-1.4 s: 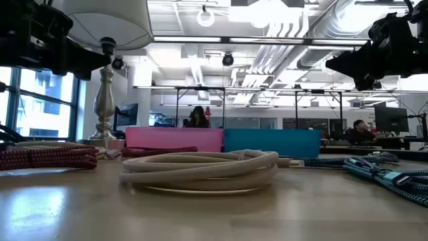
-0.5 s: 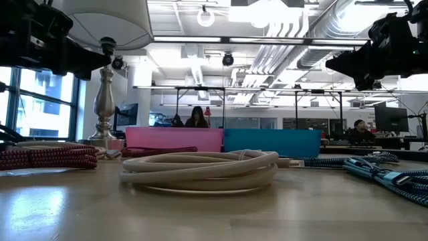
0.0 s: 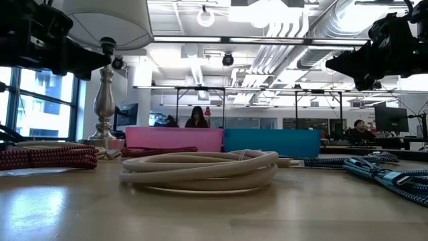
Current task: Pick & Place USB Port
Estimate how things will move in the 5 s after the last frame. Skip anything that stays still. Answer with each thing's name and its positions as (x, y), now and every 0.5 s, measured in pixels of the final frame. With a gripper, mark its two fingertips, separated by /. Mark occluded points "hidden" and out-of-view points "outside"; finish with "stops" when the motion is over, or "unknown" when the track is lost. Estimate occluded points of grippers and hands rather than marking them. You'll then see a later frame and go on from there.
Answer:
robot's left gripper: (109, 63)/(109, 63) (109, 63)/(109, 63) (109, 63)/(109, 63) (109, 63)/(109, 63) (109, 60)/(109, 60) (112, 63)/(112, 63) (115, 66)/(115, 66) (107, 57)/(107, 57) (109, 45)/(103, 43) (104, 18)/(97, 16) (103, 16)/(96, 16)
robot's right gripper: (326, 63)/(326, 63) (326, 63)/(326, 63) (326, 63)/(326, 63) (330, 55)/(330, 55) (342, 27)/(342, 27) (320, 8)/(317, 12) (293, 13)/(290, 16) (278, 22)/(278, 24) (277, 21)/(277, 23) (276, 34)/(273, 36) (288, 81)/(284, 85)

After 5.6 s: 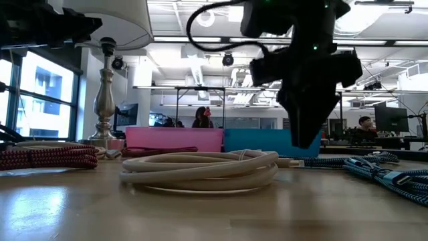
blue braided USB cable: (317, 162) (316, 162) (300, 133) (280, 97) (266, 73) (270, 98) hidden hidden hidden hidden hidden
robot's left gripper: (100, 21)/(92, 21) (93, 15)/(83, 14) (91, 13)/(80, 12) (91, 14)/(80, 13) (91, 20)/(80, 19) (90, 30)/(78, 29) (93, 32)/(82, 32) (94, 33)/(83, 33) (94, 35)/(83, 35) (88, 38)/(76, 38) (90, 44)/(77, 44)
robot's right gripper: (303, 148)/(296, 146) (297, 174)/(293, 171) (283, 165)/(283, 165) (270, 87)/(270, 87) (259, 77)/(260, 77) (263, 101)/(263, 101) (263, 110)/(265, 107) (278, 104)/(280, 98) (298, 86)/(300, 87) (319, 65)/(318, 70) (334, 55)/(311, 63)

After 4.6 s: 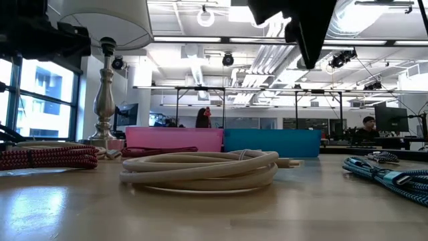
blue braided USB cable: (393, 179) (393, 179) (393, 179) (393, 179) (393, 179) (393, 179) (393, 179) (393, 179) (327, 172) (283, 123) (263, 84)
coiled white cable: (199, 171) (199, 171) (199, 171) (199, 171) (199, 171) (199, 171) (199, 171) (199, 171) (201, 170) (193, 167) (191, 166)
robot's left gripper: (88, 41)/(75, 41) (93, 46)/(82, 46) (106, 57)/(99, 57) (107, 61)/(100, 61) (109, 59)/(102, 59) (108, 58)/(102, 58) (108, 58)/(102, 59) (108, 59)/(102, 59) (109, 59)/(102, 59) (107, 57)/(100, 58) (107, 55)/(100, 55)
robot's right gripper: (318, 61)/(314, 68) (339, 68)/(316, 75) (401, 112)/(371, 116) (405, 97)/(369, 104) outside/(365, 108) (416, 147)/(354, 141) (410, 158)/(350, 152) (418, 187)/(355, 178) (332, 172)/(329, 171) (291, 128)/(291, 128) (261, 75)/(261, 75)

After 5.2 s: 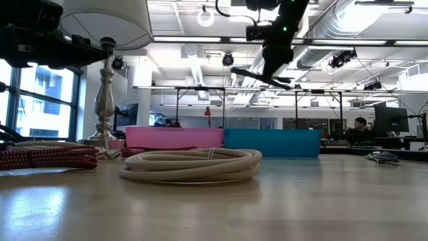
coiled white cable: hidden hidden hidden hidden hidden hidden hidden hidden hidden (407, 120) (318, 53)
robot's left gripper: (107, 55)/(100, 55) (107, 56)/(100, 56) (107, 59)/(100, 59) (102, 70)/(93, 71) (99, 66)/(89, 66) (99, 66)/(90, 66) (94, 63)/(83, 62) (94, 63)/(83, 62) (97, 65)/(87, 64) (101, 28)/(92, 25) (112, 11)/(104, 6)
robot's right gripper: (263, 81)/(263, 81) (264, 86)/(265, 84) (293, 94)/(294, 93) (329, 72)/(330, 79) (420, 35)/(417, 48) outside outside outside outside outside (308, 36)/(308, 37)

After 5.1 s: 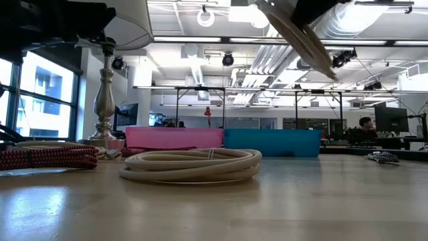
coiled white cable: (296, 36) (271, 33) (269, 29) (265, 24) (246, 12) (227, 5) (205, 5) (185, 5) (182, 12) (185, 22) (181, 44)
robot's left gripper: (116, 10)/(107, 6) (165, 17)/(159, 18) (187, 3)/(182, 5) outside outside outside outside outside (188, 4)/(171, 1) (190, 18)/(189, 18) (189, 34)/(189, 35)
robot's right gripper: (296, 29)/(296, 30) (275, 36)/(274, 37) (273, 33)/(272, 34) (276, 16)/(274, 16) outside outside outside outside outside outside (203, 11)/(203, 10)

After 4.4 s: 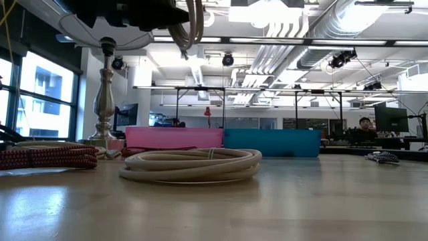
coiled white cable: (185, 18) (182, 40) (179, 61) (176, 83) (179, 102) (170, 113) (175, 116) hidden hidden hidden hidden
robot's left gripper: (190, 17)/(188, 17) (189, 31)/(189, 31) (176, 52)/(177, 53) (168, 79)/(168, 81) (171, 94)/(171, 95) (172, 96)/(174, 104) (174, 96)/(176, 105) (170, 106)/(172, 112) (178, 102)/(179, 105) (194, 74)/(187, 70) (160, 69)/(141, 59)
robot's right gripper: outside (199, 8)/(198, 8) (233, 25)/(234, 20) (240, 29)/(241, 23) (245, 32)/(246, 27) (244, 33)/(245, 28) (244, 33)/(245, 29) (244, 34)/(245, 30) (244, 34)/(245, 30) (250, 39)/(250, 35) (273, 42)/(271, 38)

